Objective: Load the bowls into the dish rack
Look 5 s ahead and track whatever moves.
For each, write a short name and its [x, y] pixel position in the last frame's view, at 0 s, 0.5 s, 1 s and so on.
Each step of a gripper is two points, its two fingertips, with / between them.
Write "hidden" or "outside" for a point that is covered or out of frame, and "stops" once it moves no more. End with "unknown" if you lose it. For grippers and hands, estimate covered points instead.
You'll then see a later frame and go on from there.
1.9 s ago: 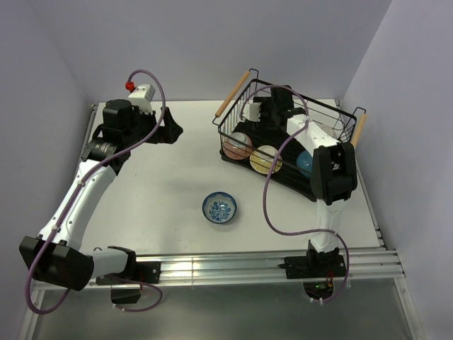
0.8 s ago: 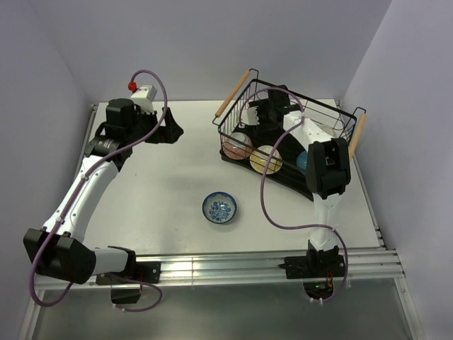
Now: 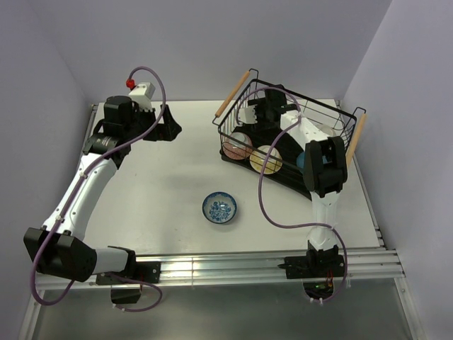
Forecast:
blue and white floral bowl: [219, 208] [219, 208] [219, 208] [219, 208] [219, 208] [219, 208] [220, 208] [219, 212] [215, 173] [211, 130] [214, 117]
robot's left gripper: [158, 126]/[180, 128] [157, 125]/[180, 127] [157, 125]/[179, 127] [159, 128]/[181, 129] [167, 145]/[185, 151] [188, 186]/[200, 199] [205, 198]/[214, 207] [213, 207]/[213, 207] [215, 175]/[215, 175] [200, 121]/[200, 121] [208, 115]/[208, 115]
robot's right gripper: [264, 122]/[261, 105] [263, 125]/[260, 106] [262, 129]/[258, 108] [260, 126]/[259, 104] [271, 103]/[283, 81] [290, 109]/[314, 97] [292, 132]/[315, 127] [291, 136]/[313, 133] [282, 129]/[299, 128] [262, 106]/[272, 105] [232, 117]/[242, 117]

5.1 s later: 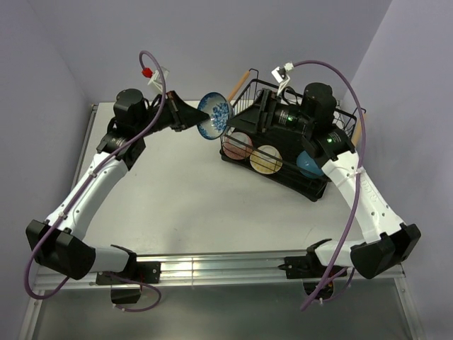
blue and white floral bowl: [214, 115] [215, 118] [215, 118] [217, 117] [227, 113] [257, 113] [284, 115] [295, 119] [287, 121] hidden hidden
robot's left gripper: [208, 115]/[208, 115] [210, 117]/[210, 117] [210, 117]/[210, 117] [209, 118]/[211, 117] [206, 121]/[215, 119] [203, 121]/[215, 119] [198, 124]/[211, 124] [190, 123]/[205, 124] [186, 126]/[202, 127] stops
robot's right gripper: [227, 121]/[237, 121] [218, 123]/[228, 123] [219, 122]/[227, 122] [219, 122]/[227, 122] [229, 115]/[238, 115] [257, 111]/[271, 108] [279, 119]/[296, 110] [289, 127]/[303, 115] [288, 125]/[299, 110] [287, 128]/[296, 113] [284, 129]/[292, 114]

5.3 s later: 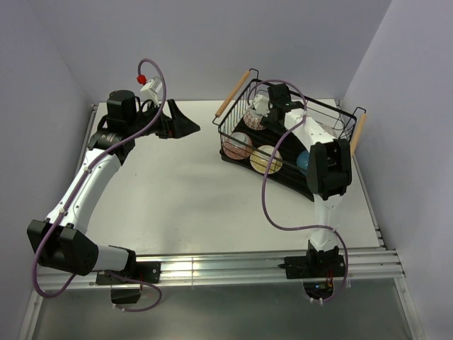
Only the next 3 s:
robot's left gripper: [184, 127]/[199, 127] [184, 127]/[199, 127] [184, 126]/[199, 126] [183, 126]/[198, 126] [177, 123]/[195, 123] [167, 127]/[188, 130] [155, 148]/[177, 153]
robot's right gripper: [283, 129]/[291, 114] [282, 130]/[291, 113] [281, 132]/[291, 113] [279, 137]/[289, 117] [275, 113]/[291, 93] [288, 112]/[313, 98] [272, 171]/[292, 163]

